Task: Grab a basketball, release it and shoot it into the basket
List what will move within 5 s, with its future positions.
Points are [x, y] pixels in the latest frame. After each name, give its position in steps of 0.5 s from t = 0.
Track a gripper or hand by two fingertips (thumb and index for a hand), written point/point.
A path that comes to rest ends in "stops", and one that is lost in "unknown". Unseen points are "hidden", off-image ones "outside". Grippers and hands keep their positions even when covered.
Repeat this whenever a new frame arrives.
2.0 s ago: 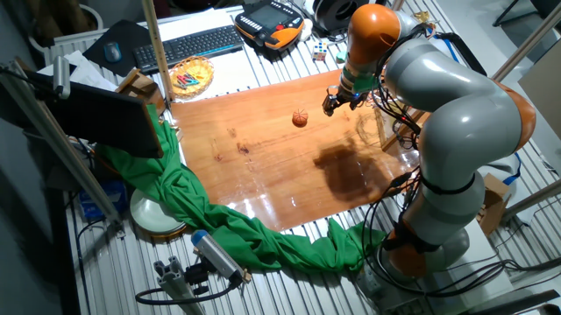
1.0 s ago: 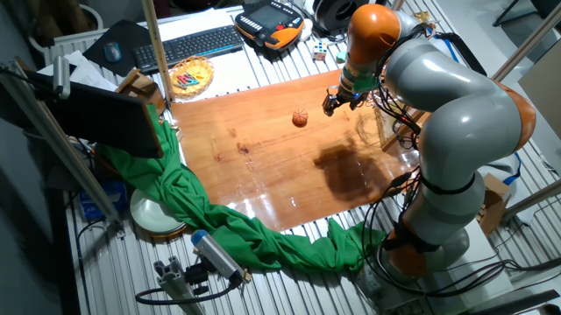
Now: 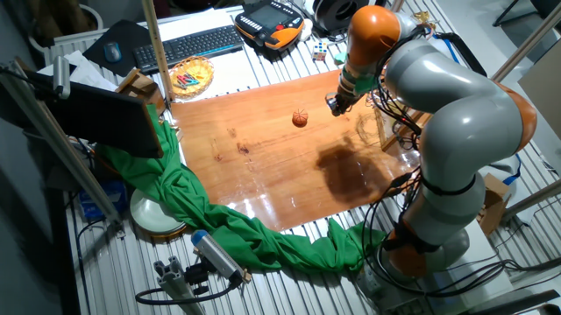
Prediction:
gripper: [334, 114]/[338, 112] [334, 113]/[334, 113] [326, 114]/[326, 114] [320, 114]/[320, 114] [315, 113]/[316, 113] [313, 110]/[313, 110] [312, 110]/[312, 110] [310, 112]/[310, 112] stops

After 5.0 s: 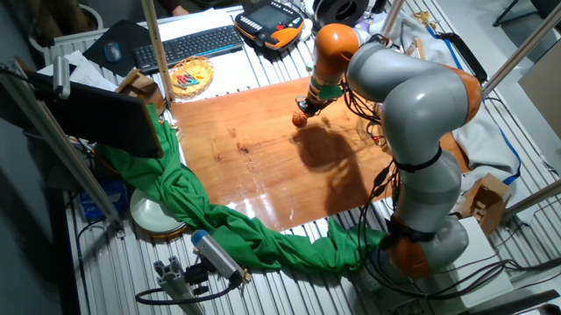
gripper: [308, 115]/[308, 115] [306, 114]/[307, 114] [298, 113]/[309, 111] [292, 112]/[311, 109] [288, 114]/[308, 111] [287, 115]/[307, 112] [287, 116]/[307, 113] [287, 117]/[307, 114] [287, 117]/[307, 115] [290, 118]/[304, 116] [291, 116]/[305, 113]

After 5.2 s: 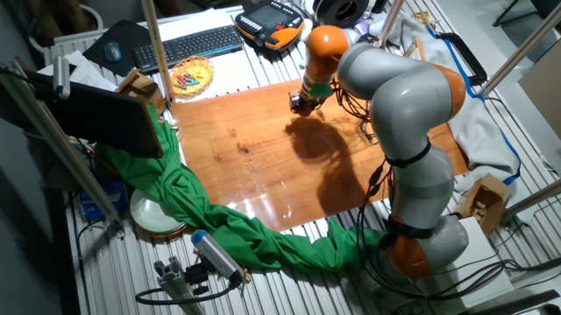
small orange basketball: [304, 109] [314, 103] [321, 99] [323, 98] [323, 98] [326, 96] [336, 87] [345, 83] [353, 80] [360, 77] [364, 77]
gripper: [295, 111]/[308, 109] [304, 105]/[317, 103] [312, 101]/[326, 99] [313, 100]/[328, 99] [313, 100]/[328, 99] [316, 97]/[331, 98] [326, 88]/[342, 90] [335, 82]/[351, 84] [342, 80]/[358, 82] [349, 78]/[365, 80] [356, 78]/[372, 79]

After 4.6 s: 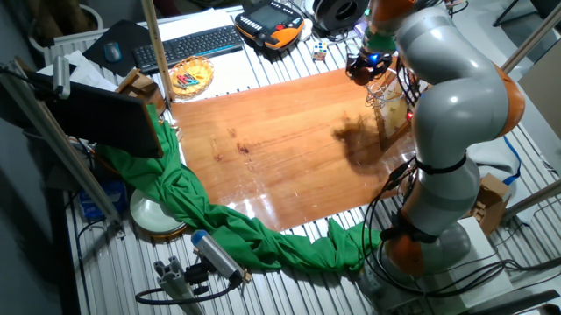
small orange basketball: [362, 76] [364, 77] [366, 77] [368, 76] [377, 72] [385, 70] [388, 70] [388, 72] [387, 72] [386, 74] [385, 79]
gripper: [351, 78]/[367, 79] [356, 78]/[372, 79] [355, 77]/[371, 79] [355, 77]/[371, 79] [368, 73]/[384, 75] [374, 72]/[390, 74] stops

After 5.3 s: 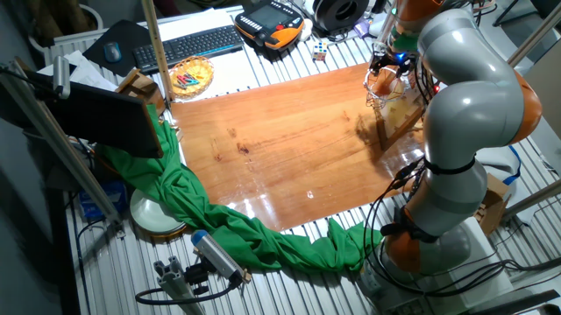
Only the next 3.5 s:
small orange basketball: [383, 86] [371, 101] [352, 101] [334, 106] [316, 118] [302, 126] [306, 128] [315, 129]
human hand: outside outside outside outside outside [210, 3]/[205, 9] [214, 9]/[211, 17] [220, 20]/[221, 30]
gripper: [374, 74]/[395, 76] [373, 74]/[394, 76] [373, 74]/[393, 76] [371, 76]/[381, 77] [369, 81]/[369, 81] [362, 86]/[363, 86] [357, 93]/[357, 93] [356, 97]/[356, 97]

